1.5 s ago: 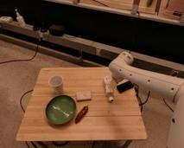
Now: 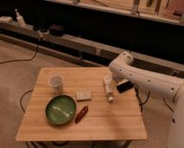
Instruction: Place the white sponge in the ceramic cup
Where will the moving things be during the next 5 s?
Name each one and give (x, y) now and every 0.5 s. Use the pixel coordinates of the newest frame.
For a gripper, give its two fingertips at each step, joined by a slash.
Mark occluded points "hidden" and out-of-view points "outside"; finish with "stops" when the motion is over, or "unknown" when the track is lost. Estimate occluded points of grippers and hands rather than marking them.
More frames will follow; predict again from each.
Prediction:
white sponge: (84, 96) (84, 96) (84, 96) (84, 96) (84, 96) (84, 96) (84, 96) (84, 96) (82, 95) (76, 90) (68, 84)
robot's right gripper: (113, 88)/(123, 75) (112, 88)/(122, 75) (101, 85)/(106, 69) (92, 91)/(93, 75) (91, 93)/(90, 77) (84, 101)/(81, 85) (85, 104)/(82, 89) (88, 103)/(87, 92) (86, 98)/(86, 96) (85, 87)/(85, 86) (80, 76)/(80, 75)

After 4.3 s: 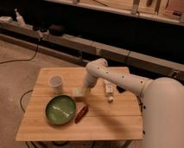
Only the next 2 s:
white sponge: (80, 92) (72, 87) (64, 81) (56, 75) (51, 74)
robot's right gripper: (85, 91)/(85, 91) (85, 79)/(85, 78) (71, 73)/(71, 72) (63, 78)/(61, 72) (60, 81)/(55, 67)

